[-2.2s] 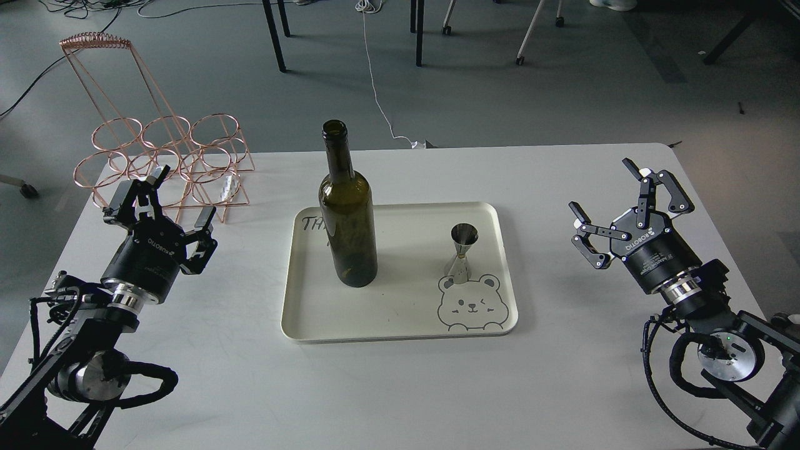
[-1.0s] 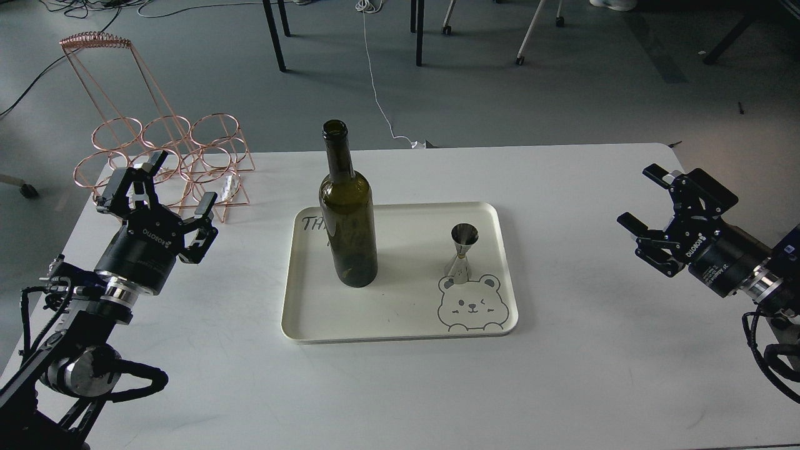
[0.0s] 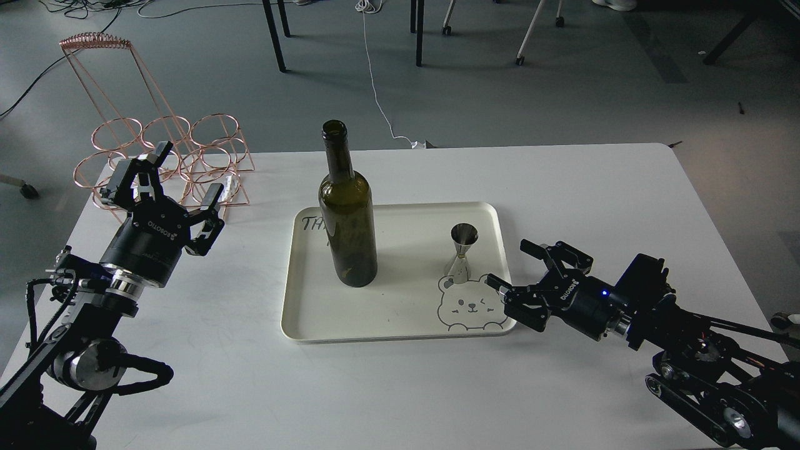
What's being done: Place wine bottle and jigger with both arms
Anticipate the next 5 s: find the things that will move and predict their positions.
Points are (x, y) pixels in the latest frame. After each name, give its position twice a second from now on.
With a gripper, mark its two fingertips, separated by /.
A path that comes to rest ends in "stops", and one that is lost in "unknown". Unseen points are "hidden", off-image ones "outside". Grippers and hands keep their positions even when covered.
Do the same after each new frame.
steel jigger: (461, 254) (461, 254) (461, 254) (464, 245) (507, 199) (608, 196) (631, 221) (626, 229) stops
robot's right gripper: (490, 278)/(520, 247) (458, 267)/(483, 242) (448, 253)/(462, 240) (447, 248)/(454, 242) (487, 182)/(496, 176) (610, 189)/(620, 187) (620, 215)/(631, 214) (610, 220)/(635, 217) (628, 236)/(672, 229) (647, 255)/(684, 253) (627, 132)/(613, 168)

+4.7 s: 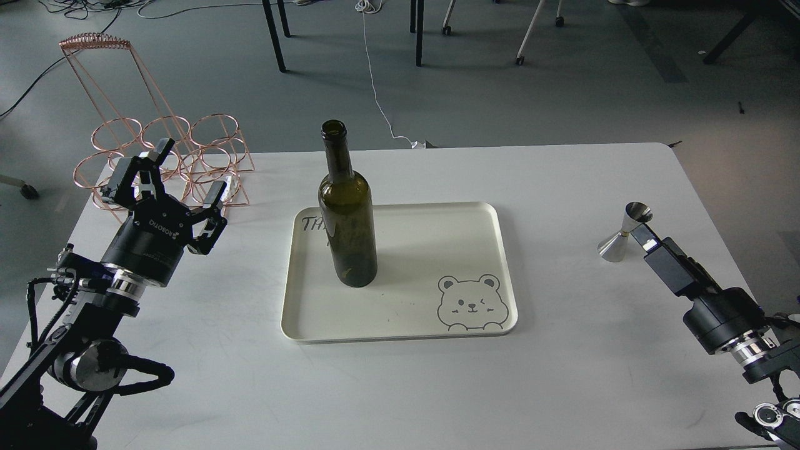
dark green wine bottle: (349, 217) (349, 217) (349, 217) (349, 217) (349, 217) (349, 217) (349, 217) (349, 217) (352, 212) (330, 159) (227, 94)
robot's left gripper: (168, 142)/(218, 180) (162, 137)/(210, 177) (143, 112)/(193, 152) (231, 160)/(205, 155) (275, 172)/(235, 132) (337, 172)/(302, 130) (370, 175)/(337, 137) (370, 165)/(347, 140) (368, 154)/(360, 145) (353, 70)/(344, 59) outside
robot's right gripper: (639, 227)/(661, 240) (614, 109)/(586, 151) (561, 134)/(527, 180) (571, 141)/(536, 186) (575, 140)/(539, 185) (576, 141)/(540, 185) stops

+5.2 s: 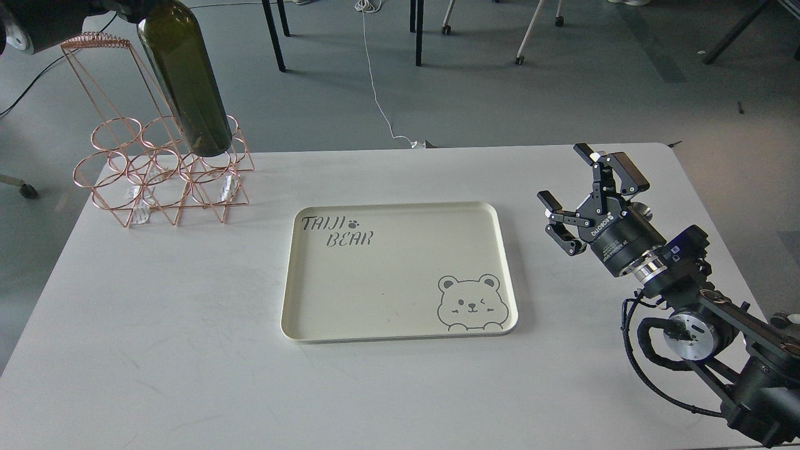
dark green wine bottle: (181, 65) (177, 77) (173, 89) (177, 97) (181, 110) (186, 125) (189, 134) (193, 144) stops
robot's left gripper: outside outside outside (166, 1)/outside (166, 23)/(153, 18) (170, 45)/(156, 41) (174, 62)/(159, 58) (184, 69)/(160, 62) (190, 71)/(144, 58) outside outside

